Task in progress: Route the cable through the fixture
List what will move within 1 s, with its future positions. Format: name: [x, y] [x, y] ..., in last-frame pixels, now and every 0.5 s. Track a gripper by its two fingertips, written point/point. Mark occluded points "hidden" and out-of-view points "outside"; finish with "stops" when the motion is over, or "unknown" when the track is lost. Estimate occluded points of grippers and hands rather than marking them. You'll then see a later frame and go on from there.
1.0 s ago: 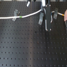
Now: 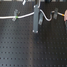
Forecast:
robot gripper: [38, 12]/[38, 10] [38, 13]/[38, 11] [37, 15]/[37, 13]

